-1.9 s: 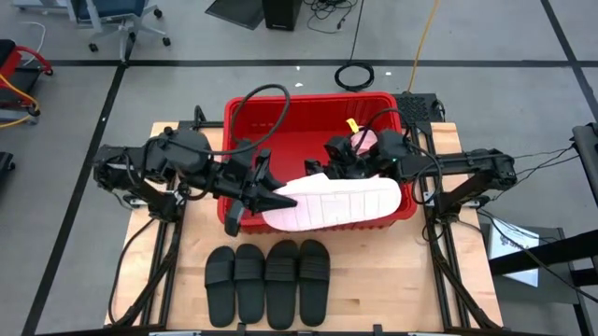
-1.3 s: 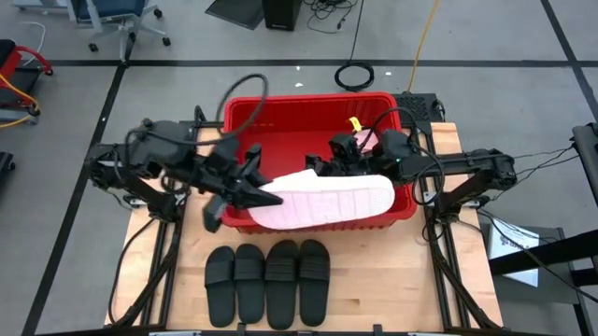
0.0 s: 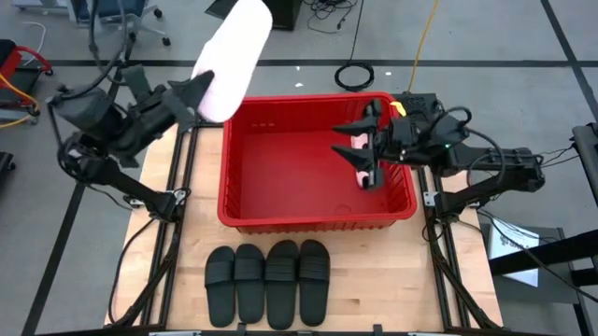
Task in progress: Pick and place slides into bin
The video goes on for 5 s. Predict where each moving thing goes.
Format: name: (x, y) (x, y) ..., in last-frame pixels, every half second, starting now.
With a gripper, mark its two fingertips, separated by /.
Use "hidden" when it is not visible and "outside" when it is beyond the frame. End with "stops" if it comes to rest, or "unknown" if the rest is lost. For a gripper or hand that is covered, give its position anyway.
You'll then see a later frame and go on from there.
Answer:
pink slide sandal: (232, 58) (268, 59) (295, 65) (307, 72) (311, 74) (312, 75) (313, 77) (315, 85) (320, 98) (325, 111) (326, 114)
robot's left gripper: (212, 71)/(212, 71) (248, 67)/(249, 66) (276, 70)/(277, 69) (288, 78)/(289, 77) (289, 77)/(290, 76) (292, 80)/(293, 79) (294, 79)/(295, 79) (285, 70)/(285, 69) (244, 43)/(240, 44) (248, 51)/(246, 54) (264, 96)/(266, 102)
robot's right gripper: (337, 145)/(336, 128) (324, 131)/(333, 115) (313, 129)/(320, 118) (302, 119)/(308, 110) (300, 112)/(305, 102) (302, 105)/(307, 97) (304, 102)/(306, 99) (318, 95)/(321, 93) (345, 90)/(348, 87) (344, 111)/(345, 107) (343, 110)/(344, 106)

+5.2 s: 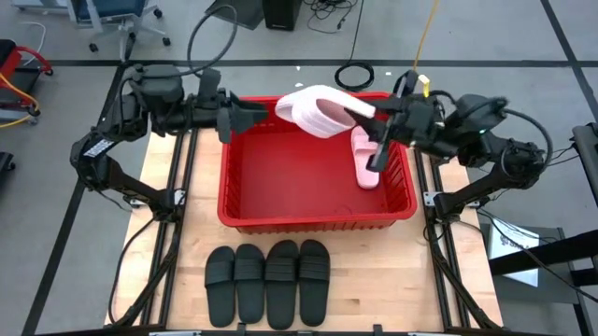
pink slide sandal: (323, 109) (321, 115) (320, 120) (318, 124) (311, 129) (300, 133) (293, 153) (289, 184) (289, 197) (291, 206) (290, 209)
robot's left gripper: (264, 108)/(268, 114) (270, 122)/(271, 137) (271, 126)/(273, 141) (270, 133)/(271, 148) (287, 146)/(286, 157) (278, 148)/(278, 152) (252, 172)/(252, 175) (253, 193)/(253, 196) (255, 207)/(255, 211) stops
robot's right gripper: (350, 104)/(351, 100) (354, 105)/(354, 101) (349, 111)/(349, 107) (350, 114)/(350, 110) (344, 111)/(344, 108) (343, 115)/(342, 106) (338, 150)/(338, 140) (330, 179)/(329, 164) (320, 210)/(320, 197) (317, 214)/(316, 206) (315, 210)/(314, 208)

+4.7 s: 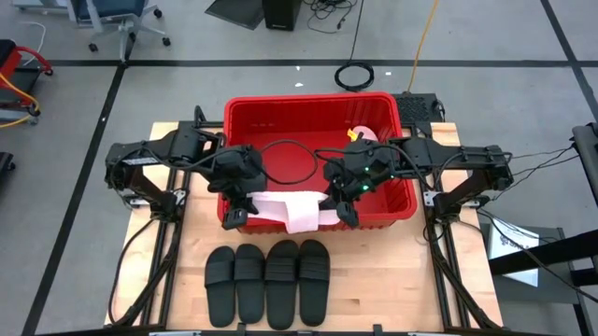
pink slide sandal: (292, 209) (289, 210) (292, 201) (310, 167) (336, 111) (363, 56) (383, 13) (346, 31) (355, 43) (355, 83) (363, 115)
robot's left gripper: (257, 207)/(256, 211) (254, 207)/(254, 211) (247, 195)/(248, 206) (217, 157)/(219, 167) (211, 136)/(213, 147) (219, 138)/(222, 150) (218, 136)/(222, 146) stops
robot's right gripper: (316, 210)/(316, 208) (313, 210)/(312, 208) (318, 202)/(318, 200) (338, 171)/(338, 170) (353, 128)/(354, 127) (351, 112)/(353, 110) (390, 20)/(393, 18) (366, 54)/(368, 52) (375, 60)/(377, 59) (374, 98)/(375, 97) (386, 133)/(387, 132)

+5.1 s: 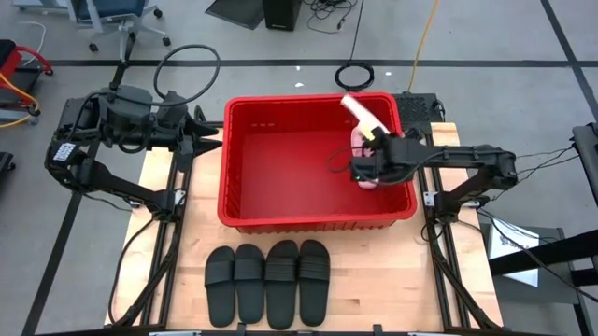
pink slide sandal: (365, 120) (359, 133) (360, 143) (366, 147) (367, 145) (359, 128) (343, 95) (322, 56) (334, 30) (363, 17) (378, 7)
robot's right gripper: (384, 136)/(385, 135) (367, 152)/(369, 151) (369, 152)/(370, 151) (377, 163)/(379, 162) (380, 166)/(382, 165) (370, 148)/(372, 147) (365, 121)/(367, 121) (339, 90)/(341, 90) (347, 54)/(348, 53) (375, 28)/(374, 27) (393, 10)/(394, 9)

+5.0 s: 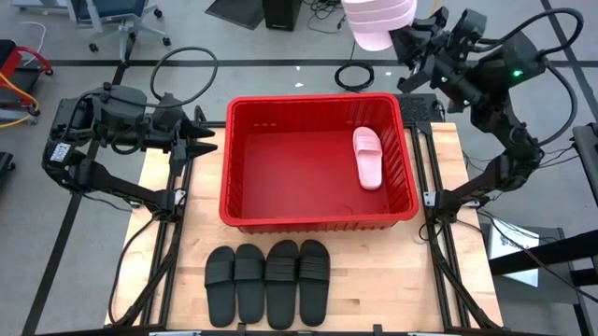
pink slide sandal: (378, 7) (341, 24) (342, 35) (323, 35) (354, 36) (369, 54) (374, 82) (366, 110) (362, 111) (348, 117) (343, 117)
robot's right gripper: (393, 10)/(394, 9) (359, 42)/(361, 41) (376, 57)/(378, 56) (359, 50)/(361, 48) (383, 44)/(385, 42) (402, 64)/(404, 62) (392, 94)/(394, 92) (384, 120)/(385, 119) (382, 117)/(383, 116) (370, 125)/(371, 123) (370, 126)/(371, 125)

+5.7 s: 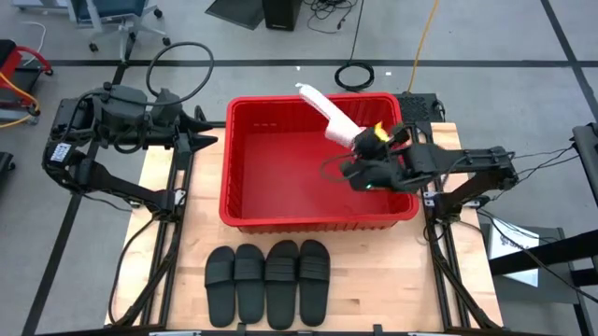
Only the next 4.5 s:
pink slide sandal: (335, 118) (309, 101) (307, 91) (321, 85) (331, 88) (325, 129) (347, 155) (355, 158) (346, 155) (349, 156)
robot's left gripper: (213, 128)/(218, 139) (213, 128)/(218, 139) (213, 130)/(218, 142) (214, 131)/(218, 143) (214, 131)/(218, 143) (216, 128)/(219, 140) (216, 128)/(220, 140) (224, 131)/(228, 143) (215, 130)/(218, 141) (214, 129)/(218, 141)
robot's right gripper: (357, 135)/(359, 134) (332, 118)/(333, 118) (325, 118)/(327, 117) (337, 110)/(338, 110) (359, 115)/(360, 114) (353, 145)/(354, 144) (372, 167)/(373, 167) (374, 160)/(375, 160) (364, 153)/(365, 152) (366, 159)/(368, 157)

